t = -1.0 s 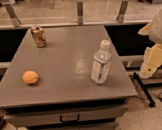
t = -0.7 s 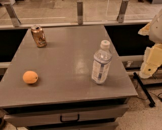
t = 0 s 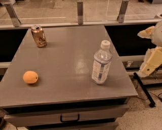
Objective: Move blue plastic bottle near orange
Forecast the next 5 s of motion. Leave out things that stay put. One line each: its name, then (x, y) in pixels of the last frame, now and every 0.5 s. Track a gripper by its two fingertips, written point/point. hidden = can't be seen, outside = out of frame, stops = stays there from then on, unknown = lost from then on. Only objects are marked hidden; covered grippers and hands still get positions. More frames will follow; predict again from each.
clear plastic bottle with blue and white label: (102, 63) (102, 63) (102, 63) (102, 63) (102, 63) (102, 63) (102, 63) (102, 63) (102, 64) (100, 59) (88, 54)
robot gripper with cream fingers: (140, 75)/(138, 35) (139, 71)/(139, 33) (137, 71)/(134, 35) (133, 68)/(130, 32) (126, 72)/(126, 32) (116, 75)/(114, 34) (109, 78)/(105, 38) (102, 76)/(98, 43) (94, 68)/(93, 50) (92, 62)/(92, 45) (79, 56)/(80, 41)

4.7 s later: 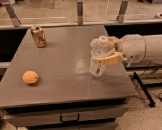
clear plastic bottle with blue and white label: (99, 57) (83, 53) (66, 48) (54, 47) (52, 51) (48, 51) (45, 50) (42, 53) (41, 59) (41, 62) (40, 62)
robot gripper with cream fingers: (92, 60)/(91, 44) (73, 55)/(74, 39) (55, 49)/(58, 34) (42, 47)/(45, 32) (40, 51)/(43, 37) (36, 51)/(39, 36) (32, 50)/(35, 35) (29, 52)/(32, 38) (29, 61)/(32, 41) (32, 67)/(35, 40) (39, 66)/(42, 37)

